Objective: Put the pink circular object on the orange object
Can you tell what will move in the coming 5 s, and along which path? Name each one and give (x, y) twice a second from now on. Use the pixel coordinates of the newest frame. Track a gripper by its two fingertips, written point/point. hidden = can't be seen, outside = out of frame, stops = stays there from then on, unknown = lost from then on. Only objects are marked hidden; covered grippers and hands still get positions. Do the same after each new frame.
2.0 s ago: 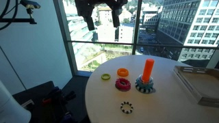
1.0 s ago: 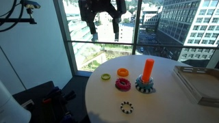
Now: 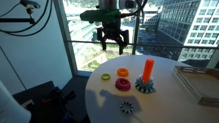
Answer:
gripper: (120, 55)/(105, 51) (121, 65)/(108, 60) (124, 73)/(111, 67) (123, 79)/(110, 74) (123, 84)/(111, 77) (124, 86)/(112, 79) (123, 85)/(112, 78) (121, 85)/(112, 80) (119, 83)/(115, 81) (122, 83)/(114, 78) (125, 82)/(114, 76)

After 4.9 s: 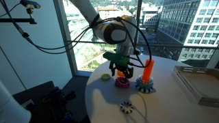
pink ring: (122, 82) (122, 82) (122, 82) (122, 82) (123, 82) (126, 80) (130, 73) (136, 62) (142, 56) (149, 52) (154, 51)
gripper: (125, 82)/(113, 76) (125, 81)/(114, 76) (125, 81)/(114, 76) (123, 82)/(114, 78) (121, 81)/(117, 79) (123, 79)/(119, 77) (127, 72)/(123, 70) (133, 61)/(128, 60) (138, 51)/(133, 51) (145, 48)/(140, 48) (150, 50)/(145, 50)

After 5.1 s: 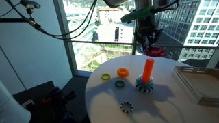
pink ring: (155, 52) (154, 56) (152, 57) (151, 59) (151, 60) (150, 63) (146, 76) stops
gripper: (150, 51)/(145, 51) (150, 55)/(145, 54) (148, 57)/(143, 56) (148, 57)/(143, 56) (148, 58)/(143, 58) (147, 60)/(141, 58) (150, 60)/(136, 57) (144, 61)/(130, 57) (134, 56)/(119, 52) (124, 50)/(109, 46) (116, 42)/(102, 38)

